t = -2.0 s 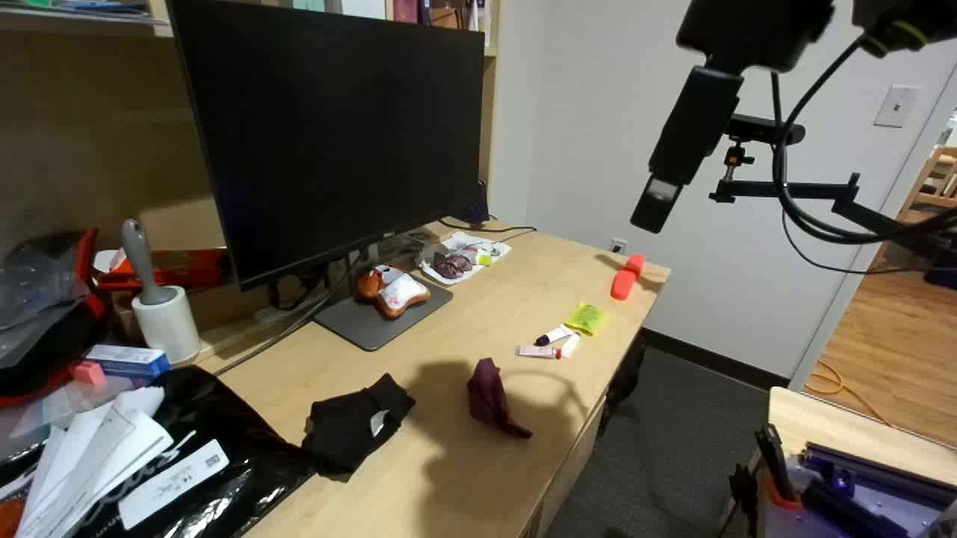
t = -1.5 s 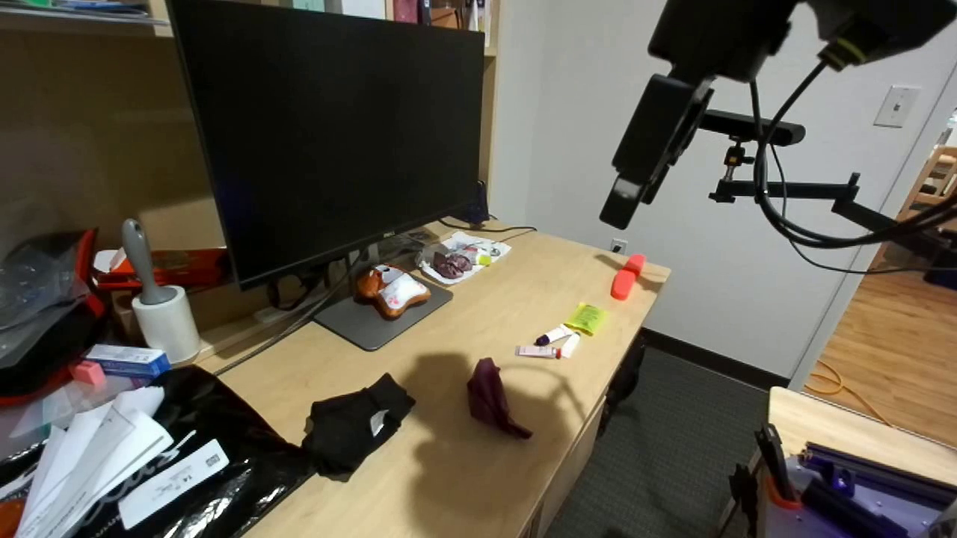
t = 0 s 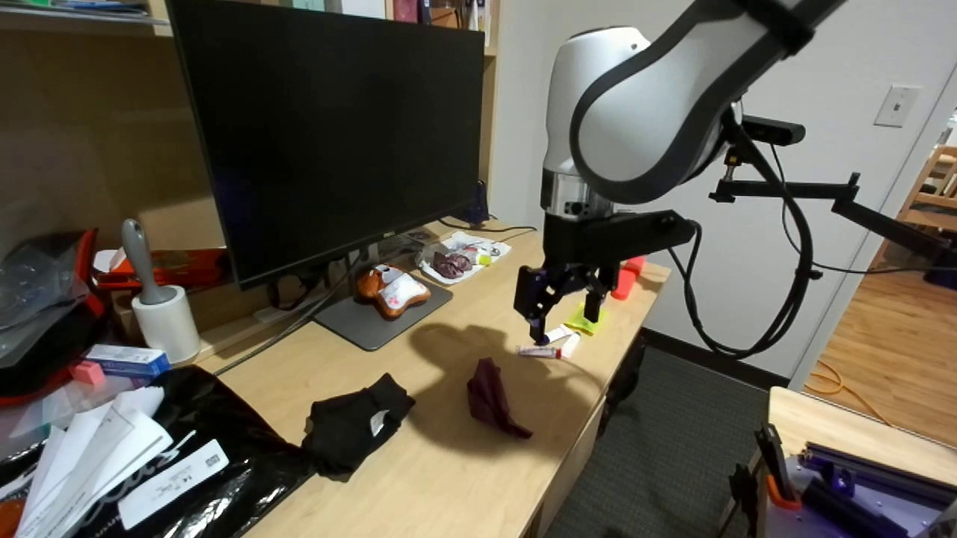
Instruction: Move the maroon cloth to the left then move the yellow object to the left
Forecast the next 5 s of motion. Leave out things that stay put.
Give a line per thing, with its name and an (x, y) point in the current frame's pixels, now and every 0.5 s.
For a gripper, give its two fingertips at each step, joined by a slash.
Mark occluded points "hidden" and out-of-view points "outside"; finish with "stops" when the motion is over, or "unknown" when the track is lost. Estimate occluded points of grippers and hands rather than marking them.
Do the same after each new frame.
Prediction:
maroon cloth: (492, 399) (492, 399) (492, 399) (492, 399) (492, 399) (494, 401) (484, 405) (474, 438) (463, 471) (450, 495) (433, 493)
gripper: (589, 320)/(539, 338) (586, 327)/(535, 343) (554, 348)/(501, 360) (528, 391)/(476, 406) (514, 400)/(463, 415) (500, 404)/(470, 412) (478, 407)/(474, 408) (452, 426)/(447, 427) (427, 456)/(422, 459) (444, 509)/(438, 512) (418, 486)/(412, 486)

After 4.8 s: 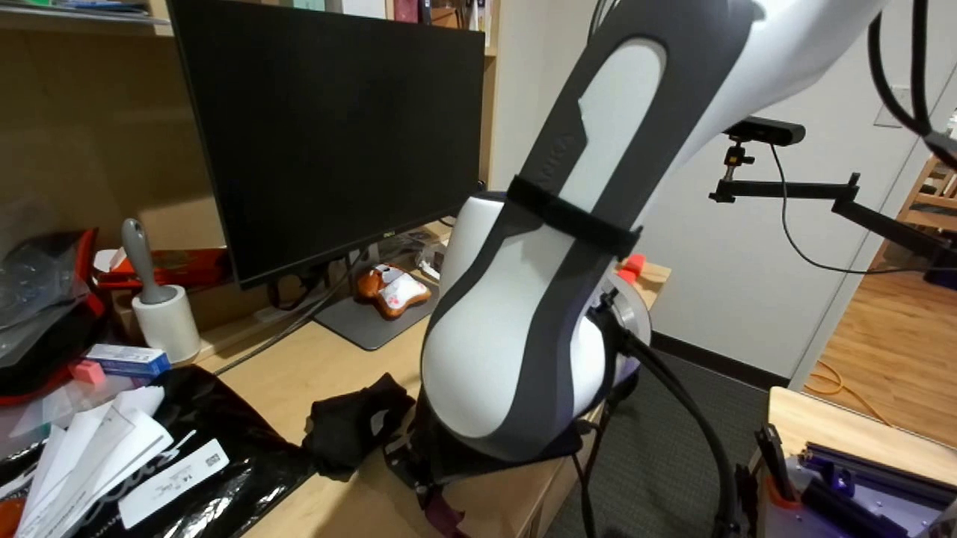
maroon cloth: (438, 499) (424, 484) (423, 476) (423, 470) stops
gripper: (430, 501)/(424, 502) (414, 475)/(408, 474) (422, 476)/(409, 470) (424, 482)/(382, 457) (395, 488)/(333, 445) (382, 481)/(303, 444) (453, 404)/(370, 400) (473, 344)/(405, 359) (474, 347)/(408, 364) (475, 319)/(426, 340) (481, 301)/(439, 310)

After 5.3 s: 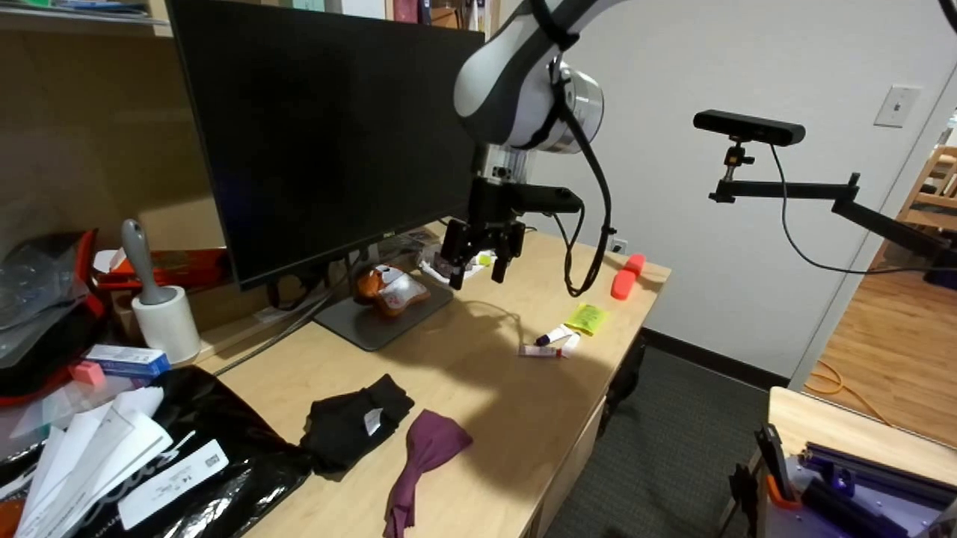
gripper: (496, 282)/(457, 288) (508, 278)/(469, 285) (516, 273)/(479, 281) (565, 246)/(537, 257) (583, 251)/(554, 259) (573, 247)/(540, 251) (599, 264)/(561, 254) (604, 267)/(565, 255) (615, 281)/(575, 267) (624, 328)/(580, 316) (620, 330)/(576, 318)

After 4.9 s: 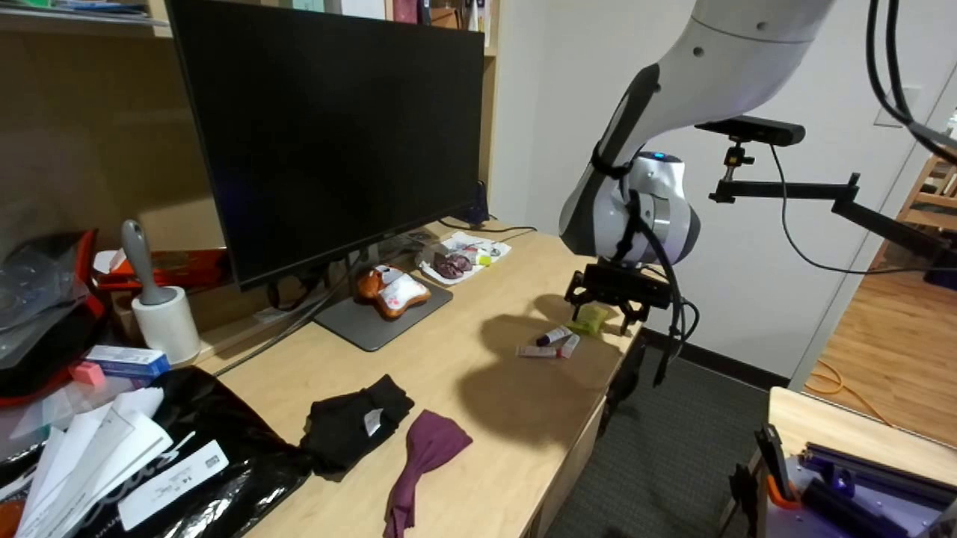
yellow packet: (586, 318) (594, 324) (592, 324) (592, 324) (592, 323) (591, 323) (591, 320) (581, 319) (572, 317) (565, 312) (584, 346)
gripper: (620, 330)/(576, 318) (628, 342)/(583, 329) (612, 343)/(568, 326) (616, 331)/(569, 322) (622, 320)/(576, 322) (614, 320)/(574, 324) (601, 321)/(583, 323) (598, 320)/(591, 321) (582, 324)/(575, 325) (569, 317)/(561, 317) (577, 344)/(568, 344)

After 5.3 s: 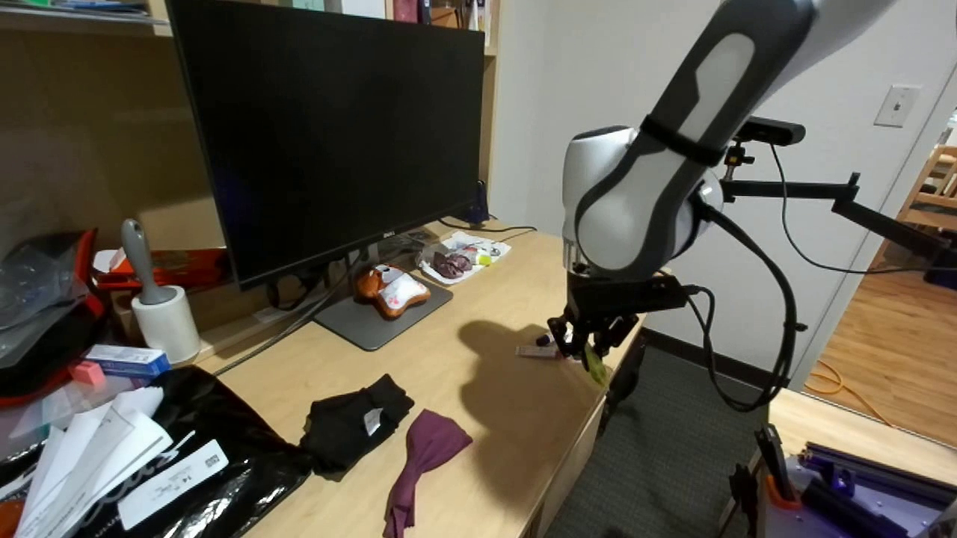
yellow packet: (594, 365) (627, 383) (613, 390) (585, 424) (556, 459) (531, 485) (517, 498) (504, 505) (483, 511) (457, 522) (455, 517)
gripper: (595, 366)/(586, 368) (624, 381)/(615, 383) (608, 388)/(599, 390) (554, 452)/(543, 454) (553, 455)/(541, 457) (526, 490)/(513, 487) (527, 509)/(515, 503) (517, 511)/(506, 504) (507, 513)/(497, 505) outside/(465, 524) (463, 528)/(420, 489)

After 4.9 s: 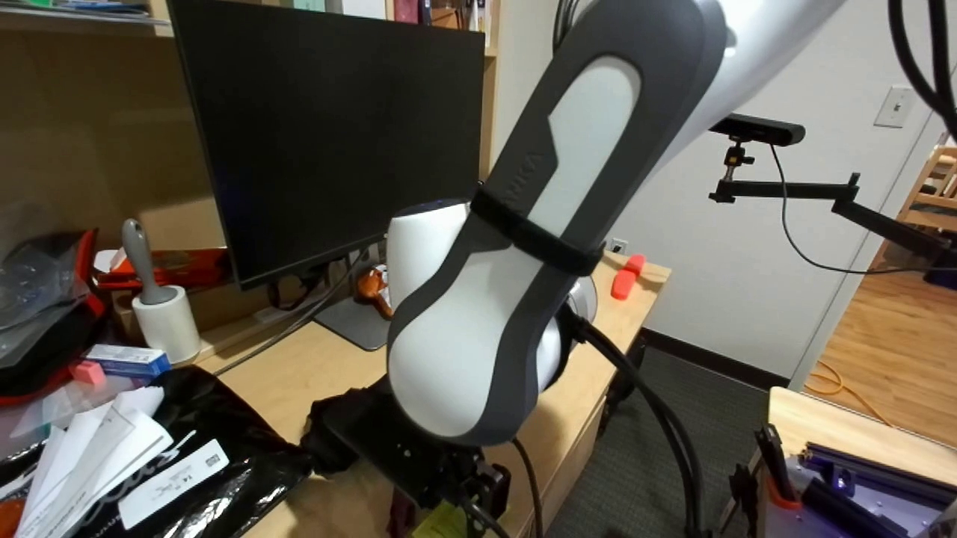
gripper: (476, 535)/(438, 503) (412, 491)/(362, 439) (442, 406)/(381, 363) (510, 305)/(467, 267) (521, 321)/(471, 288) (564, 322)/(498, 312) (579, 313)/(512, 310) (593, 287)/(535, 302) (589, 250)/(547, 277) (594, 260)/(551, 286) (607, 284)/(567, 310)

